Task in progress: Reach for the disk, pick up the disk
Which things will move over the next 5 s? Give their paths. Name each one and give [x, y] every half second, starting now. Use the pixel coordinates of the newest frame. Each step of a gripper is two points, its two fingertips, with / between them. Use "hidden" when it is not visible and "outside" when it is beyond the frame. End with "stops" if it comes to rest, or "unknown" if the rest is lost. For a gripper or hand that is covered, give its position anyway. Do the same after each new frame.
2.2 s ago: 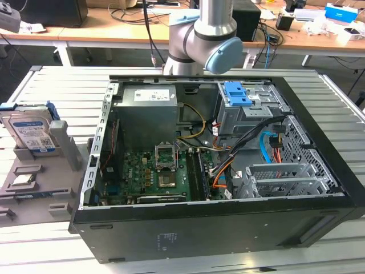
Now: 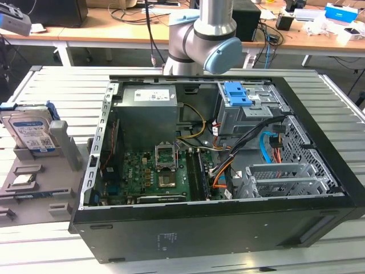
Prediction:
black robot gripper: [0, 111]/[10, 100] [0, 113]/[11, 102] [1, 114]/[11, 103] [1, 116]/[12, 104] [1, 117]/[13, 105] stops

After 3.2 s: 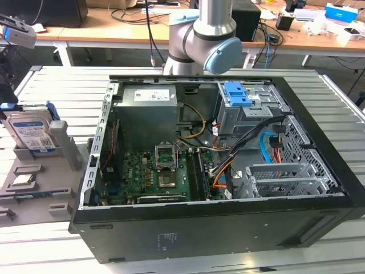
black robot gripper: [3, 119]/[15, 107] [3, 119]/[15, 107] [3, 118]/[15, 107] [3, 118]/[15, 106] [3, 117]/[15, 106] [5, 118]/[16, 107] [7, 121]/[17, 109] [9, 123]/[19, 111] [11, 125]/[20, 113] [12, 127]/[21, 115] [13, 128]/[21, 116]

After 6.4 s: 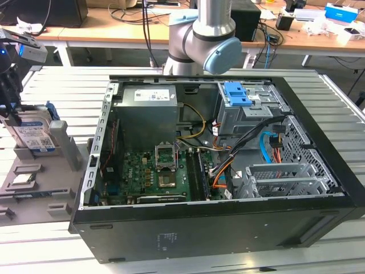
hard disk in blue caddy: [33, 130] [33, 129] [32, 128] [32, 126] [31, 125] [30, 123] [29, 121] [28, 118] [27, 116] [26, 113] [25, 111]
black robot gripper: [15, 126]/[19, 119] [15, 124]/[18, 118] [14, 123]/[17, 117] [13, 122]/[16, 115] [12, 120]/[16, 114] [11, 118]/[14, 112] [9, 116]/[13, 110] [7, 114]/[11, 107] [6, 111]/[10, 104] [4, 107]/[8, 101] [3, 104]/[7, 98]

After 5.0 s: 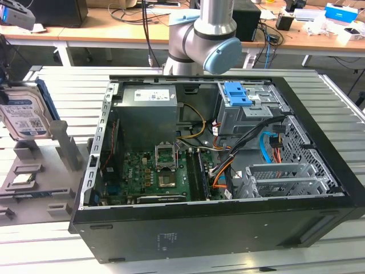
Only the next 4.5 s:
hard disk in blue caddy: [25, 111] [23, 107] [22, 103] [20, 99] [18, 95] [16, 90] [14, 84] [13, 80] [11, 76] [9, 72]
black robot gripper: [3, 104]/[7, 98] [1, 100]/[5, 94] [0, 97]/[3, 91] outside outside outside outside outside outside outside

